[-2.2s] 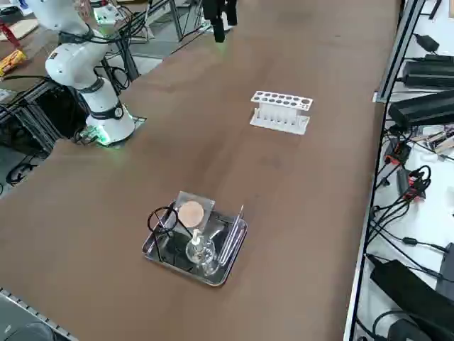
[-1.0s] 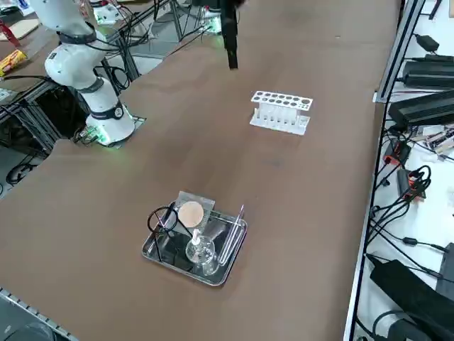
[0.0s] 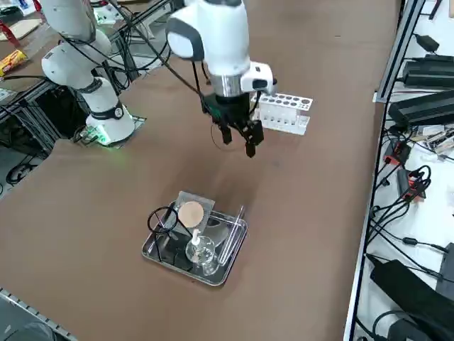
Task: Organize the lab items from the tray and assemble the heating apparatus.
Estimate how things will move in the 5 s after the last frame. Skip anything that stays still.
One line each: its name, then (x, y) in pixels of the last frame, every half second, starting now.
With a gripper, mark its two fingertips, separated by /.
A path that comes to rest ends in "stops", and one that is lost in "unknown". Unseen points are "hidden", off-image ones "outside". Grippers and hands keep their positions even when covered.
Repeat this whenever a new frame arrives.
clear glass test tube: (231, 235) (231, 235) (231, 235) (231, 235) (231, 235) (231, 235) (231, 235) (231, 235) (237, 228) (245, 219) (253, 210)
gripper: (251, 156)/(228, 142) (256, 176)/(232, 165) (259, 196)/(236, 187) (259, 207)/(238, 199) (254, 212)/(234, 204) (252, 213)/(235, 206) (249, 215)/(234, 209) (248, 215)/(236, 210) (249, 215)/(242, 212) (257, 211)/(251, 209) (272, 187)/(265, 184)

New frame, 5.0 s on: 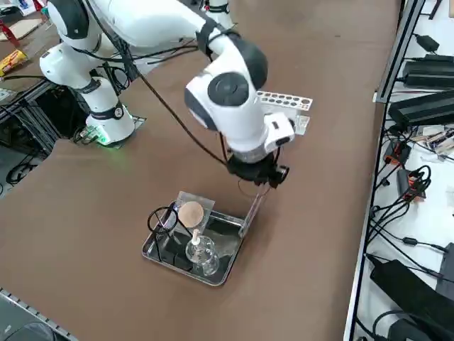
clear glass test tube: (253, 210) (276, 159) (288, 134) hidden hidden hidden hidden hidden hidden hidden hidden
gripper: (272, 187)/(265, 184) (297, 134)/(290, 132) (313, 85)/(307, 83) (318, 52)/(312, 51) (320, 38)/(313, 38) (322, 39)/(315, 38) (322, 42)/(315, 42) (320, 46)/(314, 46) (317, 53)/(311, 52) (316, 56)/(310, 55) (315, 59)/(309, 58)

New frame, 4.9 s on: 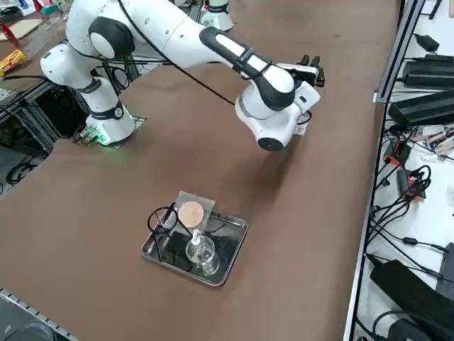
gripper: (316, 58)/(309, 57) (313, 62)/(307, 61) (311, 64)/(305, 63) (310, 65)/(304, 64) (311, 67)/(304, 66) (312, 68)/(305, 68) (312, 70)/(305, 69) (319, 72)/(299, 69) (323, 75)/(298, 70) (323, 88)/(297, 78) (310, 111)/(284, 97)

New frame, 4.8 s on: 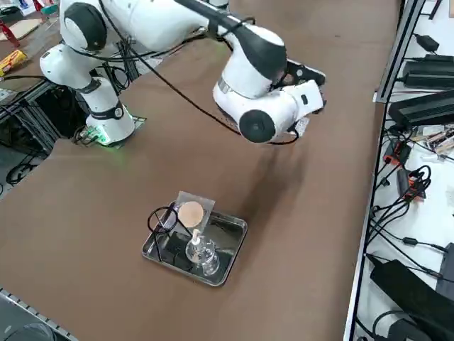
gripper: (319, 96)/(292, 84) (296, 131)/(271, 113) (253, 174)/(241, 144) (218, 212)/(224, 180) (207, 241)/(220, 210) (196, 254)/(211, 224) (189, 256)/(202, 229) (187, 256)/(199, 233) (189, 255)/(199, 235) (191, 254)/(200, 235) (192, 252)/(199, 238)

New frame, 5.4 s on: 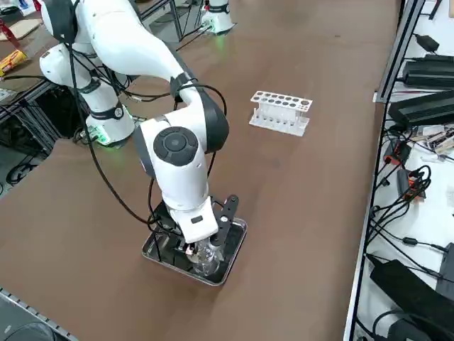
glass alcohol lamp: (201, 249) (220, 216) (239, 183) (249, 162) (250, 151) (252, 141) (249, 143) (247, 145) (246, 146) stops
gripper: (194, 250)/(199, 239) (203, 244)/(206, 235) (234, 199)/(237, 191) (253, 138)/(256, 131) (257, 126)/(260, 120) (250, 135)/(253, 130) (246, 139)/(248, 134) (245, 140)/(247, 135) (244, 142)/(246, 137) (243, 146)/(247, 139) (247, 141)/(256, 124)

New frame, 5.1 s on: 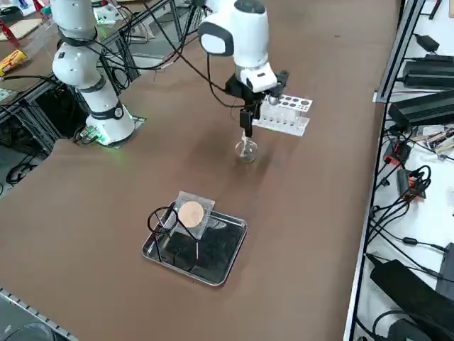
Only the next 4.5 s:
gripper: (248, 136)/(257, 119) (239, 135)/(251, 116) (213, 166)/(225, 143) (179, 199)/(195, 177) (164, 207)/(183, 192) (155, 216)/(173, 206) (156, 218)/(175, 212) (160, 215)/(178, 212) (159, 216)/(177, 214) (161, 219)/(177, 217)

